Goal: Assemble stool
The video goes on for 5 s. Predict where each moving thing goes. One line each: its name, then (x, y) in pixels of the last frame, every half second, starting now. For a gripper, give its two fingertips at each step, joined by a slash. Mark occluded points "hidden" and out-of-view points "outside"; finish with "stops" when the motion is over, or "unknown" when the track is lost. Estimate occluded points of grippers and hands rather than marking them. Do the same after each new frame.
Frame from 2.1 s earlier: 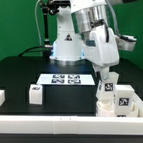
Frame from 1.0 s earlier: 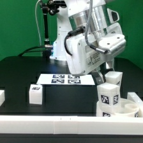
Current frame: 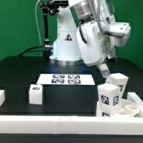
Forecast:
white stool leg: (115, 88) (115, 88) (115, 88) (115, 88) (115, 88) (115, 88) (115, 88) (114, 88) (114, 88) (116, 89) (122, 90)
white stool leg: (109, 99) (109, 99) (109, 99) (109, 99) (109, 99) (109, 99) (109, 99) (109, 99) (108, 99) (104, 97) (102, 94)
gripper: (114, 67)/(107, 77) (108, 64)/(111, 71) (105, 67)/(122, 69) (101, 69)/(124, 68) (106, 71)/(133, 68) (104, 75)/(128, 71) (101, 82)/(123, 76) (106, 80)/(117, 78) (105, 80)/(118, 78) (109, 79)/(123, 79) (116, 79)/(128, 80)

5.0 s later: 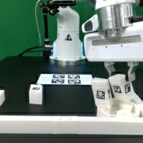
white stool leg: (122, 90) (129, 90) (129, 90) stops
white stool leg: (102, 94) (105, 91) (105, 90) (105, 90) (105, 89) stops
round white stool seat: (118, 110) (118, 109) (117, 109) (117, 108) (116, 108) stops
gripper: (116, 79)/(128, 80) (127, 79)/(135, 80) (130, 78)/(134, 81) (130, 79)/(130, 82) (132, 78)/(128, 82) (134, 78)/(128, 82) (136, 77)/(127, 82) (140, 67)/(131, 71) (133, 68)/(136, 71) (125, 68)/outside (121, 70)/outside

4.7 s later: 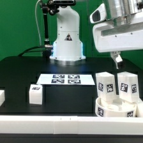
white stool leg: (128, 89) (128, 89) (128, 89) (128, 89) (127, 90) (127, 90) (128, 89) (129, 90) (130, 91) (131, 91) (132, 92)
gripper: (123, 68)/outside (122, 70)/outside (121, 72)/outside (125, 75)/outside (123, 81)/(140, 77) (126, 81)/(136, 79) (126, 81)/(137, 79) (124, 81)/(138, 80) (123, 80)/(137, 81) (124, 80)/(136, 82) (127, 80)/(135, 82)

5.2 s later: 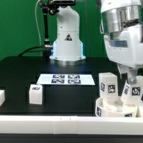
gripper: (126, 81)/(131, 83) (129, 81)/(127, 84) (132, 81)/(126, 84) (133, 81)/(126, 84) (139, 74)/(134, 80) (133, 75)/(141, 79) (127, 75)/outside (127, 75)/outside (127, 76)/outside (126, 81)/outside (123, 86)/(140, 82)

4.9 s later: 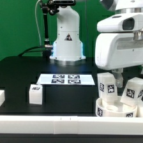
white stool leg: (133, 93) (132, 94) (132, 94) (131, 94) (131, 94) (130, 93) (130, 93) (129, 93) (128, 93) (127, 92) (127, 92)
white stool leg: (107, 89) (107, 89) (107, 89) (109, 89) (110, 89) (110, 88) (111, 88) (109, 88) stops
gripper: (123, 86)/(141, 82) (126, 85)/(137, 83) (125, 85)/(138, 83) (125, 85)/(140, 85) (128, 84)/(141, 85) (130, 83)/(141, 85) (132, 83)/(139, 86) (136, 84)/(134, 87) (138, 84)/(132, 87) (138, 83)/(132, 87) (136, 76)/(136, 80)

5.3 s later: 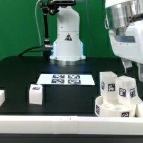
white stool leg: (127, 92) (127, 92) (127, 92) (127, 92) (127, 92) (127, 92) (126, 92) (126, 92) (127, 92) (128, 92) (130, 93)
gripper: (132, 75)/(141, 80) (128, 73)/outside (122, 74)/outside (120, 76)/outside (119, 82)/(142, 78) (118, 86)/(138, 82) (119, 86)/(136, 83) (121, 85)/(134, 84) (121, 85)/(135, 85) (121, 84)/(134, 86) (126, 83)/(135, 86)

